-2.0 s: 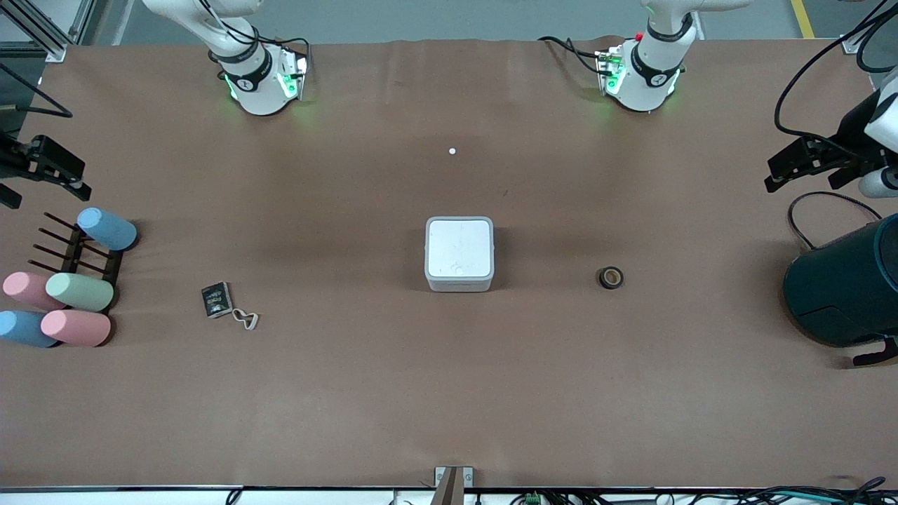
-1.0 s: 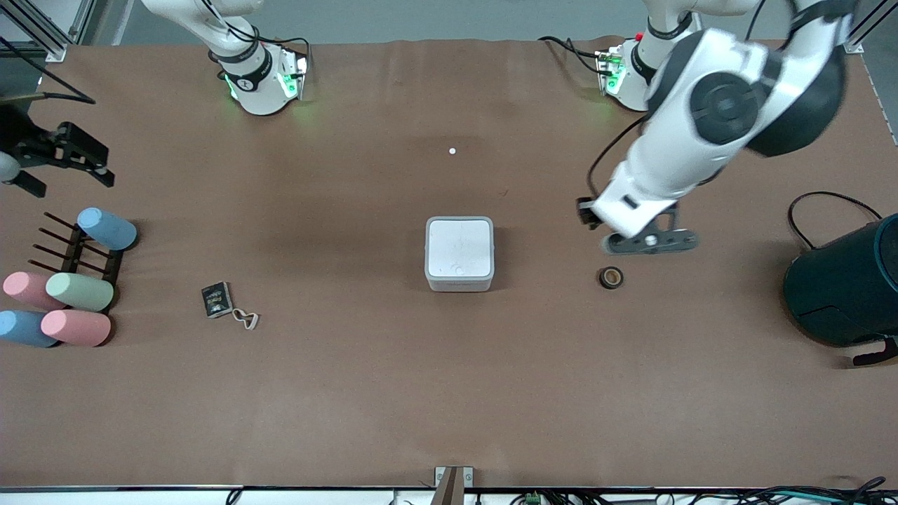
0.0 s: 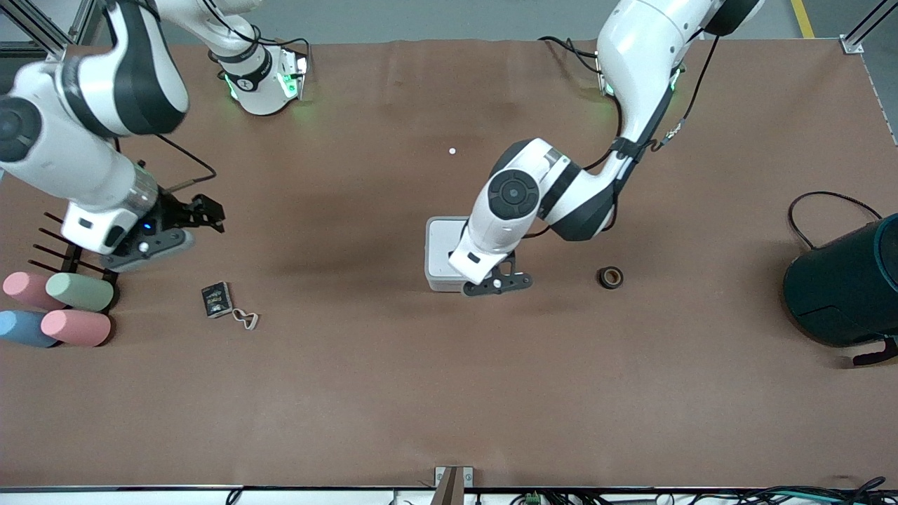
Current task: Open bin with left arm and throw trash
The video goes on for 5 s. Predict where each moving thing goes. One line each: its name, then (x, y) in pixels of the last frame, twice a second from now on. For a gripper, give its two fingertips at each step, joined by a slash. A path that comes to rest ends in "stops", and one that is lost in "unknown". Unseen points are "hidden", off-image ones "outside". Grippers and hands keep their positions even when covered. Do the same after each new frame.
twisted white band: (246, 318) (246, 318) (246, 318) (246, 318) (246, 318) (247, 320) (263, 323) (319, 308) (384, 284) (432, 263) hidden
robot's left gripper: (473, 268)/(473, 268) (458, 263)/(458, 263) (459, 264)/(460, 264) (551, 270)/(570, 267) (584, 293)/(625, 286) (593, 287)/(632, 282) (600, 289)/(636, 283) (592, 288)/(627, 282) (598, 286)/(618, 283) (599, 281)/(621, 278) (562, 280)/(583, 275)
robot's right gripper: (174, 247)/(220, 230) (210, 297)/(243, 269) (231, 316)/(256, 290) (235, 327)/(256, 305) (237, 327)/(254, 309) (242, 324)/(248, 318) (259, 323)/(262, 321) (319, 306)/(321, 305) (393, 271)/(396, 270) (436, 256)/(440, 255) (452, 247)/(469, 243)

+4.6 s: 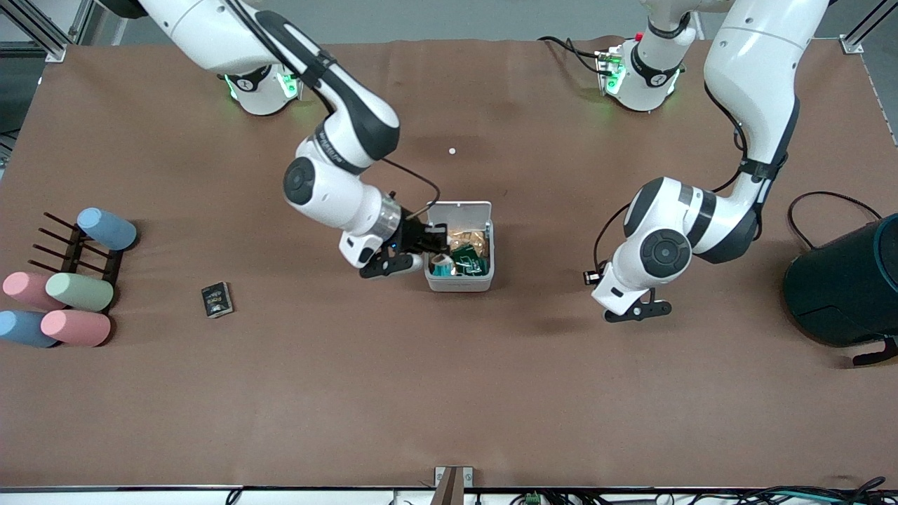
robot's left gripper: (596, 281)/(618, 277) (553, 282)/(574, 277) (505, 278)/(526, 270) (454, 245)/(475, 239) (448, 253)/(485, 244) (500, 280)/(542, 270) (627, 275)/(676, 262) (731, 227)/(785, 212) (732, 191)/(788, 180) (738, 190)/(794, 181) (770, 177)/(829, 170)
robot's right gripper: (445, 252)/(449, 251) (447, 250)/(468, 245) (375, 276)/(410, 267) (272, 304)/(309, 292) (212, 302)/(252, 295) (188, 309)/(229, 300) (191, 314)/(228, 302) (201, 311)/(219, 305) (221, 302)/(235, 298) (290, 301)/(304, 300) (368, 278)/(382, 282)

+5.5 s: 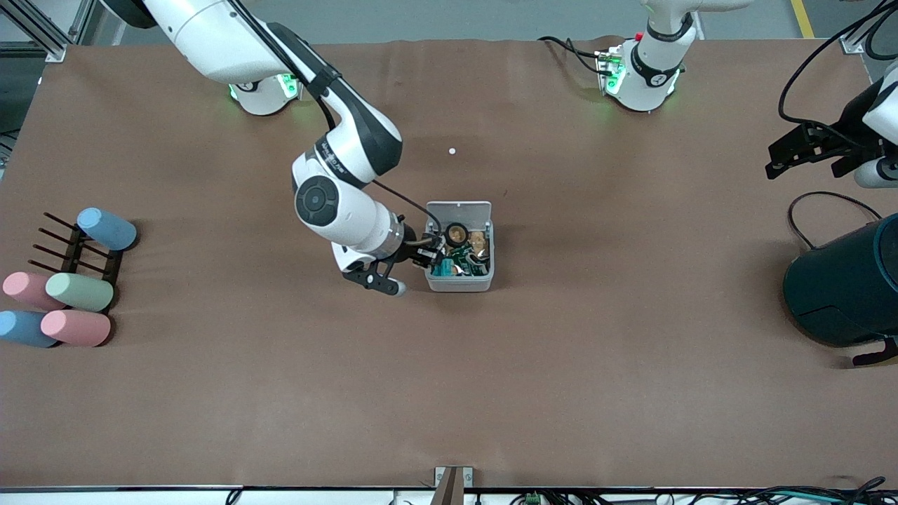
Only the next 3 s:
robot's right gripper: (422, 257)/(436, 261) (433, 252)/(450, 255) (417, 256)/(454, 263) (352, 275)/(393, 276) (222, 274)/(268, 273) (104, 245)/(154, 247) (32, 204)/(89, 205)

